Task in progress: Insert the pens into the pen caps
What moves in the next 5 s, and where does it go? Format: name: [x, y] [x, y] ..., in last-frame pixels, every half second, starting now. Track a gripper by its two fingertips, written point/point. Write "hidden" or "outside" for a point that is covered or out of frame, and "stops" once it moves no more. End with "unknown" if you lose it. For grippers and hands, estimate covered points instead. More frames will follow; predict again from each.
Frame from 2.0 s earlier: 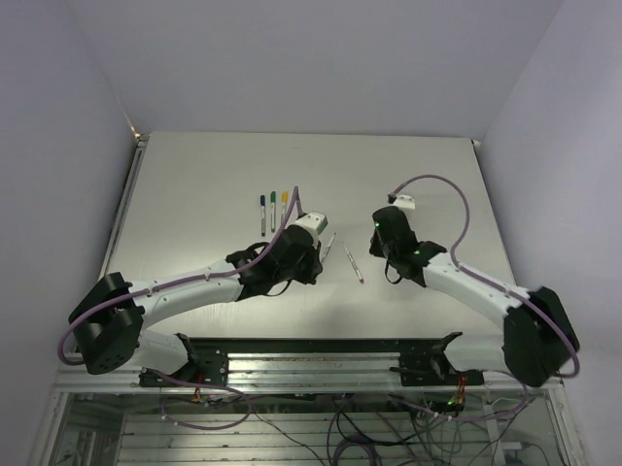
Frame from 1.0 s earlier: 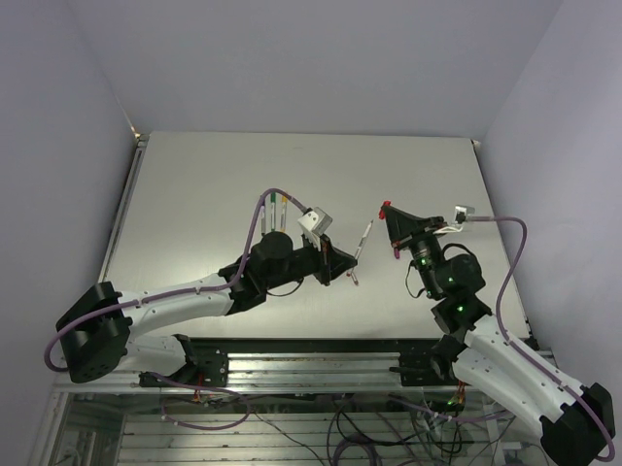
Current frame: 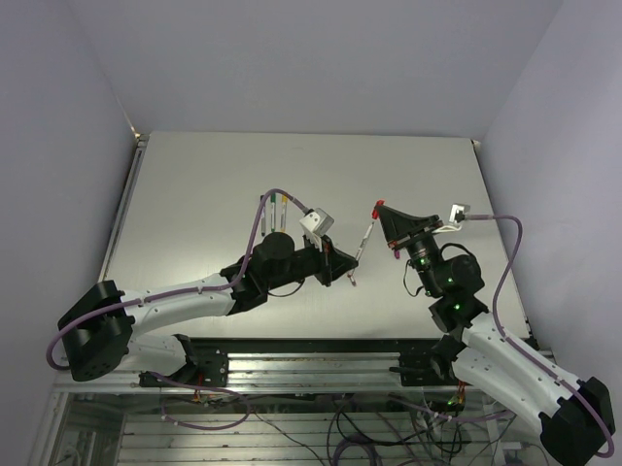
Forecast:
white pen with red end: [362, 248] [361, 247] [361, 247] [360, 247] [354, 246] [347, 249] [332, 234] [316, 213] [305, 205] [300, 210] [297, 214]
red pen cap: [377, 209] [373, 212] [369, 216] [366, 220] [359, 219] [349, 223] [334, 210] [316, 193] [306, 184] hidden hidden
robot's left gripper: [357, 262]/[357, 262] [356, 260]/[356, 260] [356, 259]/[356, 259] [358, 257]/[358, 257] [353, 254]/[353, 254] [346, 255]/[346, 255] [338, 236]/[338, 236] [323, 233]/[323, 233] [308, 219]/[308, 219] [301, 222]/[301, 222] [296, 219]/[300, 219]
robot's right gripper: [379, 205]/[381, 205] [377, 208]/[378, 207] [374, 209]/[376, 209] [366, 217]/[367, 217] [359, 217]/[360, 217] [348, 223]/[349, 223] [344, 217]/[354, 215] [364, 207]/[381, 206] [372, 225]/[390, 227] [371, 231]/[390, 233] [371, 235]/[389, 237]

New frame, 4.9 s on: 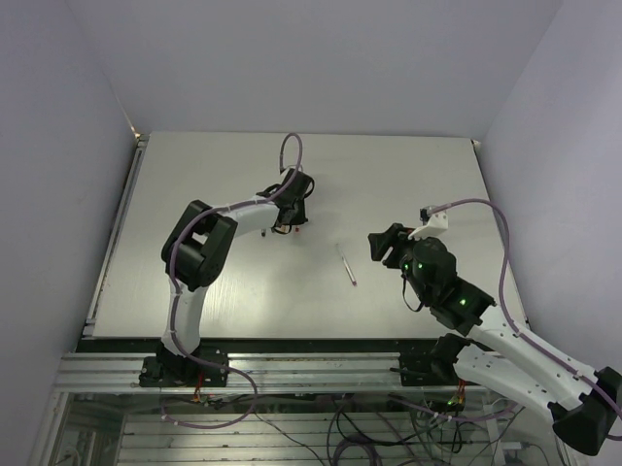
white pen with purple end: [347, 265] [347, 265] [347, 265] [347, 265] [347, 265] [347, 265] [346, 265] [343, 265] [336, 267] [332, 267] [331, 267]
robot's left gripper: [296, 219]/[300, 219] [294, 216]/[299, 215] [305, 219]/[309, 219] [341, 255]/[346, 256] [336, 255]/[364, 261] [335, 260]/[363, 265] [331, 261]/[357, 267] [328, 262]/[347, 269] [326, 268]/[341, 274] [332, 273]/[332, 273] [333, 273]/[333, 273]
robot's right gripper: [371, 234]/[389, 236] [369, 234]/[388, 236] [380, 228]/[404, 233] [401, 231]/[423, 240] [396, 234]/[418, 242] [394, 237]/[415, 245] [396, 235]/[416, 244] [396, 234]/[416, 244] [397, 236]/[417, 246] [401, 233]/[422, 244] [401, 243]/[418, 251]

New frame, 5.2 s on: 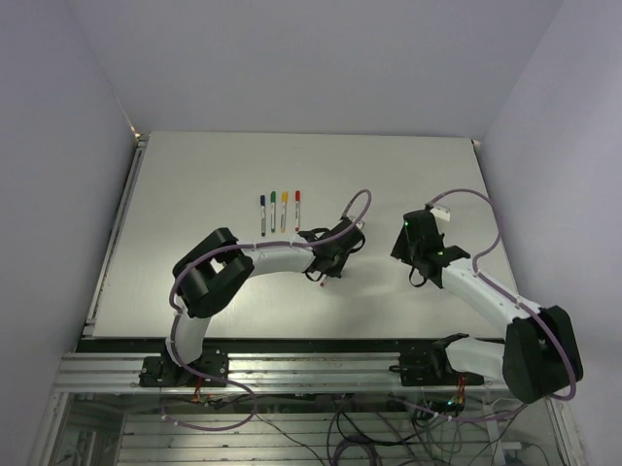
white pen with purple end: [331, 267] [340, 270] [348, 273] [350, 276] [348, 281] [347, 281] [355, 262] [363, 249] [369, 245] stops
purple pen cap: hidden [397, 252] [397, 252] [397, 250] [399, 238] [401, 226] [402, 214] [393, 207] [386, 205] [382, 206] [381, 209]
robot's left gripper: [333, 273]/[333, 273] [341, 277]/[341, 277] [348, 279]/[348, 279] [351, 281]/[351, 281] [352, 281]/[352, 281] [344, 288]/[344, 288] [355, 268]/[355, 268] [365, 251]/[365, 251] [370, 251]/[370, 251] stops
robot's right gripper: [398, 248]/[415, 255] [395, 247]/[409, 251] [392, 247]/[404, 251] [397, 248]/[400, 249] [400, 250]/[402, 251] [405, 220]/[406, 220] [405, 207]/[406, 207] [396, 199]/[397, 199] [388, 196]/[389, 196] [385, 199]/[386, 198] [384, 202]/[385, 201]

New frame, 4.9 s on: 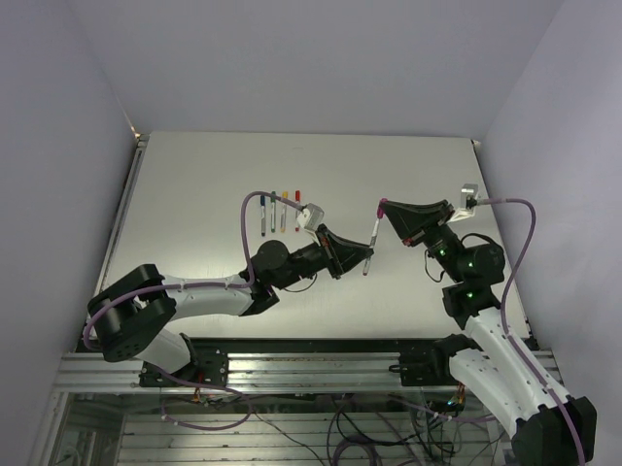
white pen with purple end: [372, 245] [372, 245] [373, 245] [375, 246] [372, 246] [365, 243] [349, 229] [332, 215] [318, 207] [312, 212] [309, 214]
purple pen cap: [381, 209] [380, 213] [378, 218] [377, 220] [375, 223] [372, 223] hidden hidden hidden hidden hidden
robot's left gripper: [373, 251]/[373, 251] [373, 251]/[373, 251] [372, 249]/[372, 249] [376, 247]/[376, 247] [372, 247]/[372, 247] [368, 242]/[368, 242] [353, 238]/[353, 238] [330, 211]/[330, 211] [324, 210]/[324, 210] [315, 213]/[315, 213] [309, 215]/[313, 215]
robot's right gripper: [384, 202]/[385, 201] [382, 208]/[382, 207] [378, 214]/[379, 213] [378, 217]/[379, 216] [376, 220]/[377, 220] [372, 215]/[373, 214] [375, 182]/[394, 176] [387, 210]/[408, 211] [392, 223]/[414, 227] [391, 229]/[412, 234] [388, 231]/[409, 236]

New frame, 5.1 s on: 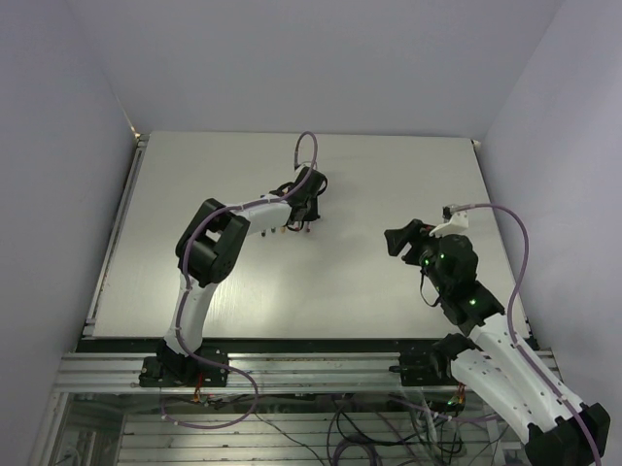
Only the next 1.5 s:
robot's left gripper: [308, 215]/[312, 215] [307, 205]/[312, 205] [293, 198]/[299, 198] [252, 216]/[258, 216]
robot's right gripper: [387, 231]/[408, 235] [386, 230]/[407, 234] [401, 231]/[424, 240] [440, 231]/[460, 248]

